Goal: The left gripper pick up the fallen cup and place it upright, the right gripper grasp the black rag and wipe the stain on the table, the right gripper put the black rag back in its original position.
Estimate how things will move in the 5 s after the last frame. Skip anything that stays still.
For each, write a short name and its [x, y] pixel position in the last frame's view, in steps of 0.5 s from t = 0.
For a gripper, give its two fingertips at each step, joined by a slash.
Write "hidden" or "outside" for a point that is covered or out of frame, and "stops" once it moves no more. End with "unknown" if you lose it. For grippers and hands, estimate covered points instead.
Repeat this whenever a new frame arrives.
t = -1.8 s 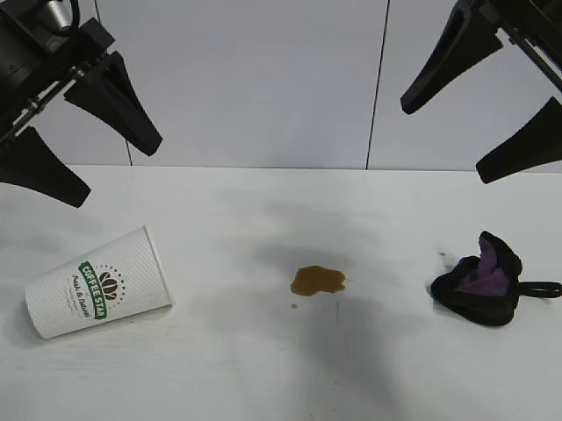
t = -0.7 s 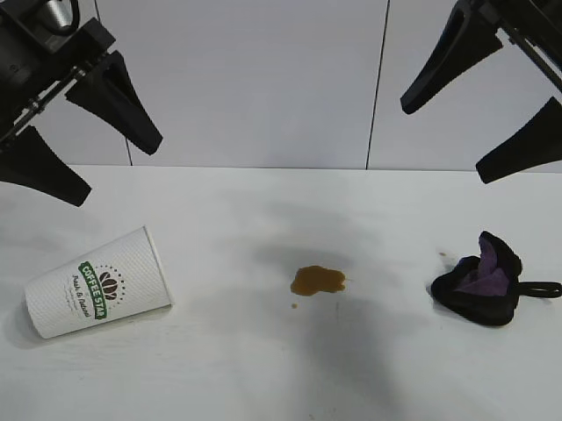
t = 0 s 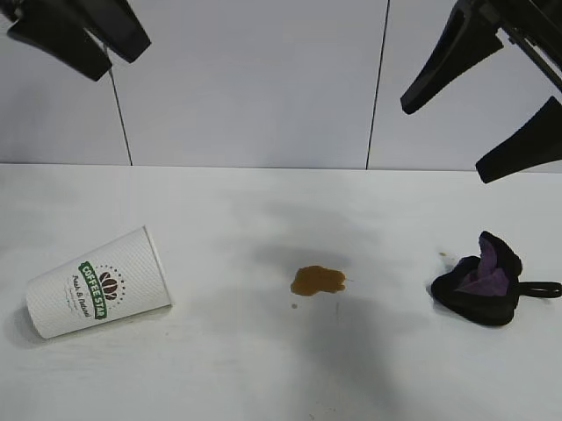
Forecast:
white paper coffee cup: [100, 284] [100, 284] [100, 284] [100, 284] [100, 284] [100, 284] [100, 284] [98, 283] [115, 224] [138, 160] [169, 165]
robot's left gripper: [113, 75]/[131, 66] [141, 105]/[137, 130] [151, 177]/[147, 214] [133, 205]/[137, 243] [136, 204]/[140, 242] [137, 228]/[143, 266] [141, 261]/[145, 300] [140, 272]/[143, 309] [148, 241]/[153, 273] [160, 129]/[182, 147] [190, 133]/[208, 143]

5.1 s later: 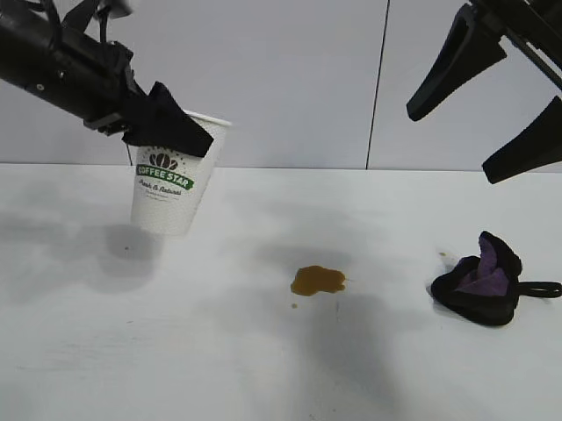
white paper coffee cup: [177, 171] [169, 172] [164, 187] [128, 201] [128, 228] [129, 236] [120, 240] stops
robot's left gripper: [191, 143]/[207, 156] [181, 142]/[201, 153] [180, 159]/[196, 184] [143, 171]/[153, 198] [146, 198]/[153, 226] [147, 208]/[154, 235] [146, 206]/[156, 236] [133, 220]/[142, 251] [96, 277]/[102, 310] outside/[29, 198] outside

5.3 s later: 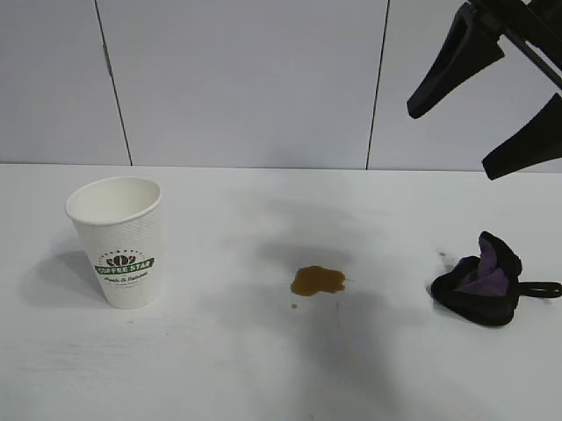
black and purple rag: [485, 284] [485, 284] [485, 284] [485, 284] [485, 284] [485, 284] [485, 284] [487, 285] [489, 279] [379, 267] [312, 261]
robot's right gripper: [426, 132]/[475, 168] [426, 132]/[475, 168] [426, 132]/[475, 168] [427, 133]/[475, 168] [432, 139]/[482, 172] [460, 164]/[512, 188] [494, 257]/[550, 268] [478, 292]/[528, 302] [500, 296]/[507, 297] [387, 264]/[394, 266] [291, 275]/[298, 276]

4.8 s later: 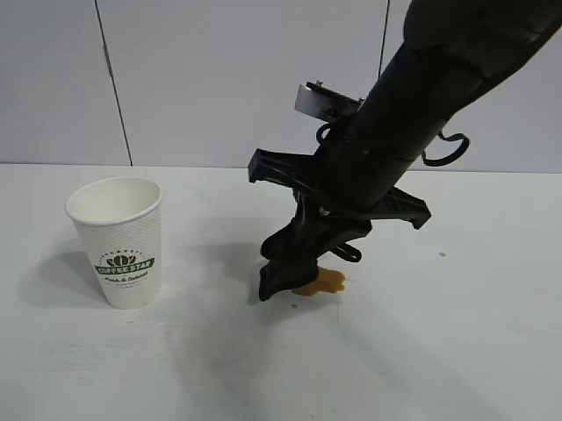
black and purple rag: [297, 259] [343, 267] [387, 275] [354, 276] [292, 274] [369, 266] [437, 261] [406, 270] [375, 265] [351, 260] [428, 269]
robot's right gripper: [299, 255]/[305, 256] [297, 304]/[303, 305] [402, 285]/[409, 286] [313, 291]/[319, 292] [297, 274]/[303, 275] [365, 280]/[371, 281] [457, 275]/[464, 275] [332, 288]/[339, 290] [283, 275]/[289, 276] [360, 271]/[366, 272] [461, 284]/[468, 285]

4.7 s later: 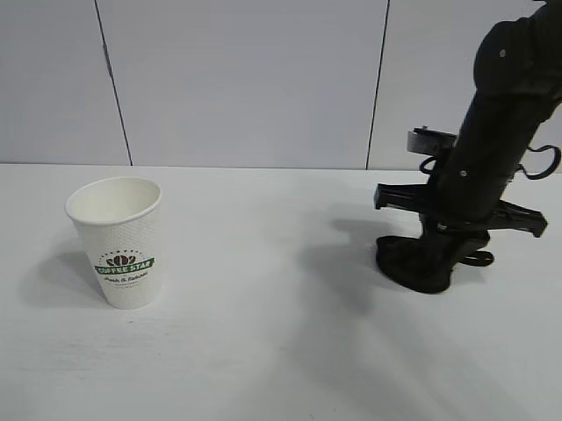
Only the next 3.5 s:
black and purple rag: [421, 260] [434, 276] [441, 285] stops
robot's right gripper: [431, 275]/[438, 276] [463, 271]/[471, 272] [423, 265]/[475, 274] [461, 96]/[519, 109] outside stops

